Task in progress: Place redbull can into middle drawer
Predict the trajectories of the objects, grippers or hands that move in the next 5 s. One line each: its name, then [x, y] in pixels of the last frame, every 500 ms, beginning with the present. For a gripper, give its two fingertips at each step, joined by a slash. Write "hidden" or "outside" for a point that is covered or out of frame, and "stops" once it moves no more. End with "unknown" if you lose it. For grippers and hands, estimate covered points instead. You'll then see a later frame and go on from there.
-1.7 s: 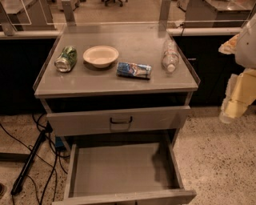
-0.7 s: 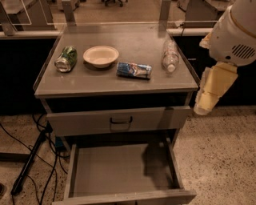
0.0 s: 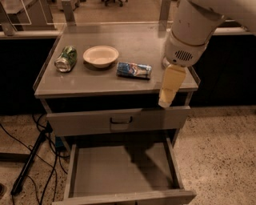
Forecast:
robot gripper with yellow fingers: [164, 105]/[170, 46] [154, 100]/[161, 46] [144, 95]/[152, 45] [134, 90]/[142, 44] [128, 85]/[135, 45] [127, 83]/[133, 48] [130, 82]/[136, 50] [133, 81]/[138, 51] [135, 77]/[138, 57] [136, 74]/[138, 63] [136, 74]/[138, 63]

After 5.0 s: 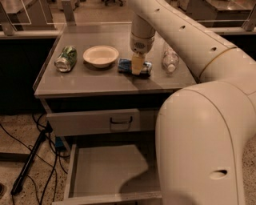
blue and silver Red Bull can: [135, 67] [135, 66] [139, 55] [141, 56] [144, 62] [148, 71] [151, 82] [154, 99] [153, 114] [150, 127] [148, 133]
robot gripper with yellow fingers: [136, 74]/[138, 63] [135, 73]/[137, 62] [140, 63]/[141, 51] [141, 63]/[143, 51] [144, 70]/[147, 57] [147, 79]/[150, 66] [150, 91]/[154, 77] [153, 108]/[157, 94] [152, 123]/[156, 108] [148, 136]/[153, 122] [146, 142]/[151, 128]

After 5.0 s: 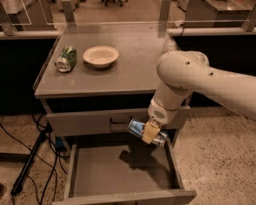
blue and silver Red Bull can: [148, 133] [141, 142] [137, 150] [133, 157] [126, 163] [124, 164] [121, 166] [119, 169] [117, 172] [115, 174] [114, 175]
robot gripper with yellow fingers: [146, 142]/[151, 128] [139, 151]/[145, 138] [134, 159]/[141, 146] [130, 165]/[137, 153] [123, 170]/[130, 159] [121, 172]/[127, 161] [119, 174]/[124, 163] [116, 175]/[122, 166] [114, 178]/[119, 169] [112, 180]/[118, 171] [111, 181]/[117, 172]

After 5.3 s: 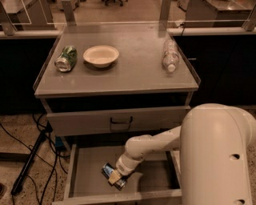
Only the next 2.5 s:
blue and silver Red Bull can: [114, 176] [112, 177] [112, 178] [112, 178] [111, 180] [110, 181]
robot gripper with yellow fingers: [111, 182]/[116, 173] [110, 184]/[115, 174] [109, 184]/[114, 175] [109, 184]/[114, 175] [106, 187]/[116, 171] [102, 189]/[118, 168]

